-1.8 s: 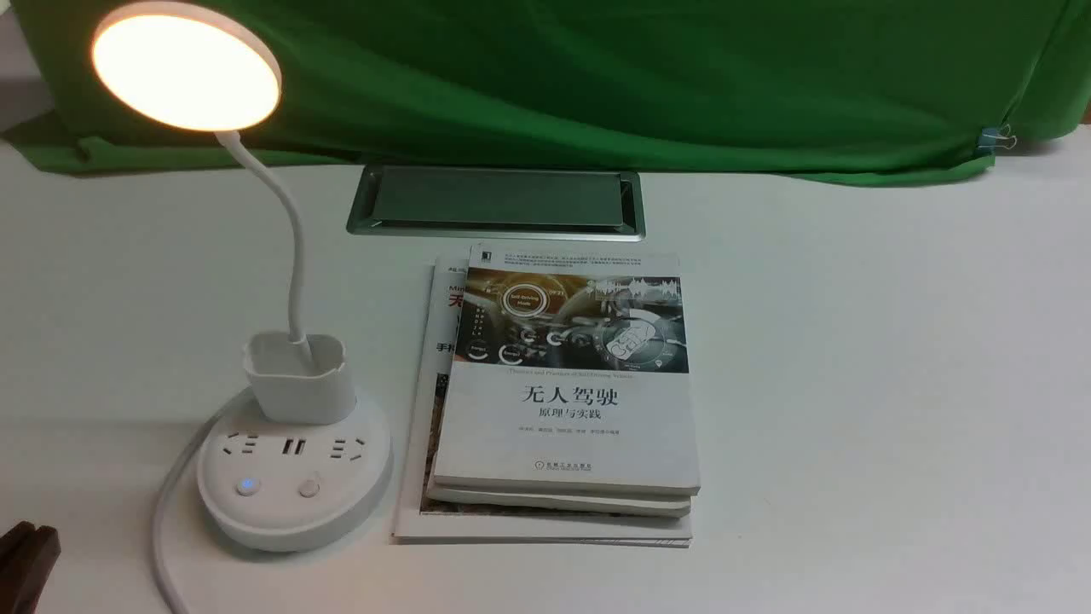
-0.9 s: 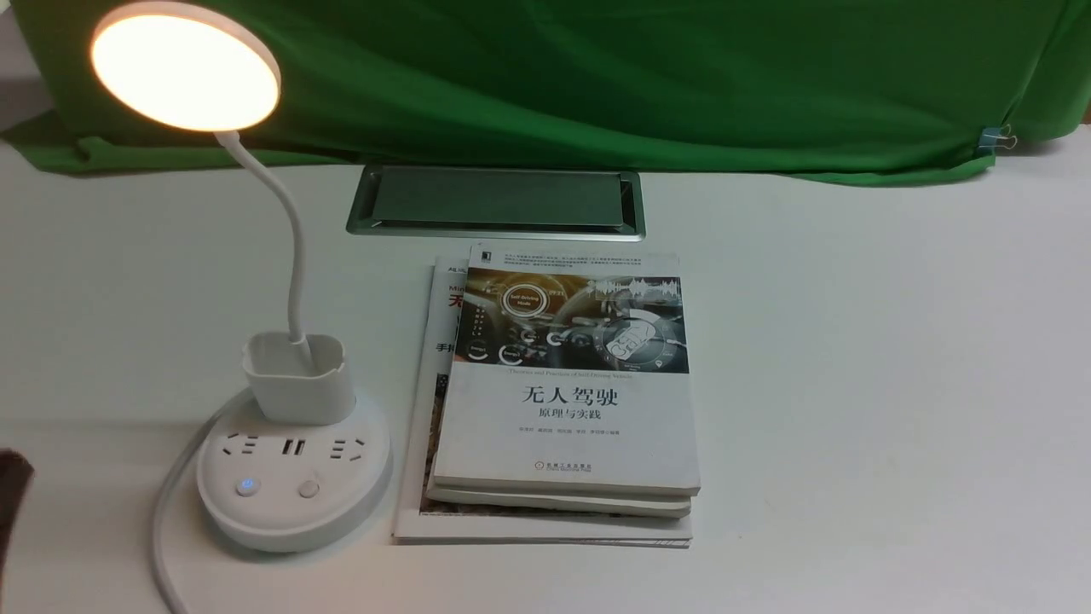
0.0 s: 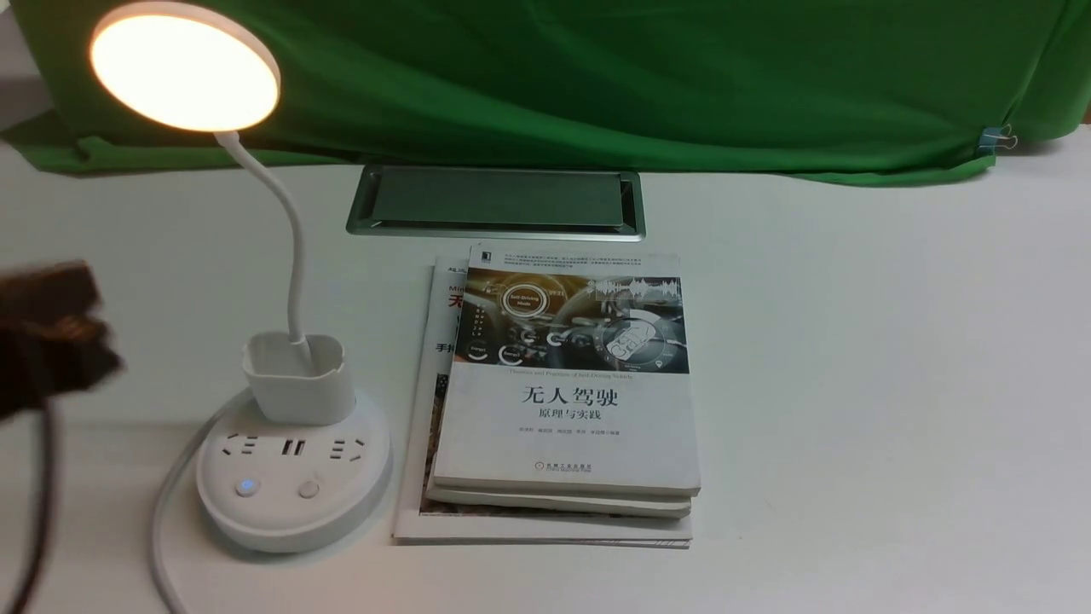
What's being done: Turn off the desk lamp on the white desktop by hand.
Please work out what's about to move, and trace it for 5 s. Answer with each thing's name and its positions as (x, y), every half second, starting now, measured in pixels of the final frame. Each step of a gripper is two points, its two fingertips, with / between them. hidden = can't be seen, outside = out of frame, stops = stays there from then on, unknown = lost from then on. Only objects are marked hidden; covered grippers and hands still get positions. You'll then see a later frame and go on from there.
robot's left gripper: (93, 313)/(96, 313) (310, 510)/(313, 511) (321, 484)/(323, 485) (310, 460)/(312, 461) (328, 501)/(330, 502) (284, 402)/(286, 403) (334, 490)/(337, 490) (314, 419)/(317, 419) (322, 484)/(325, 484) (265, 389)/(267, 390) (334, 495)/(335, 495)

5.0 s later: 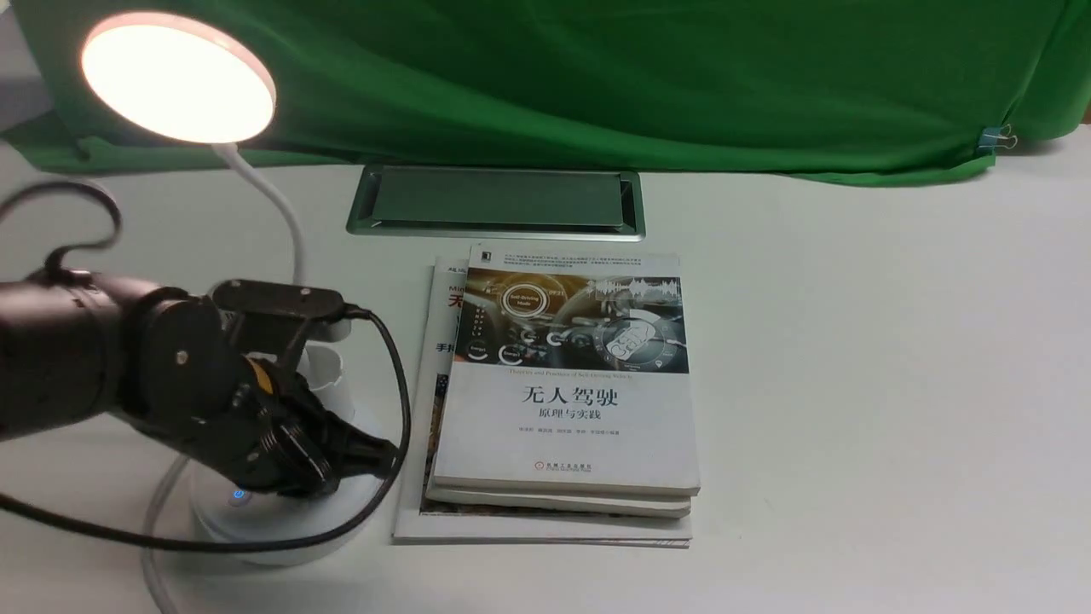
robot's left gripper: (334, 495)/(335, 495) (288, 371)/(291, 371) (255, 459)/(257, 460) (306, 499)/(308, 500) (302, 442)/(304, 442) (281, 374)/(282, 375) (77, 376)/(81, 378) (70, 418)/(74, 419) (81, 568)/(85, 568) stops

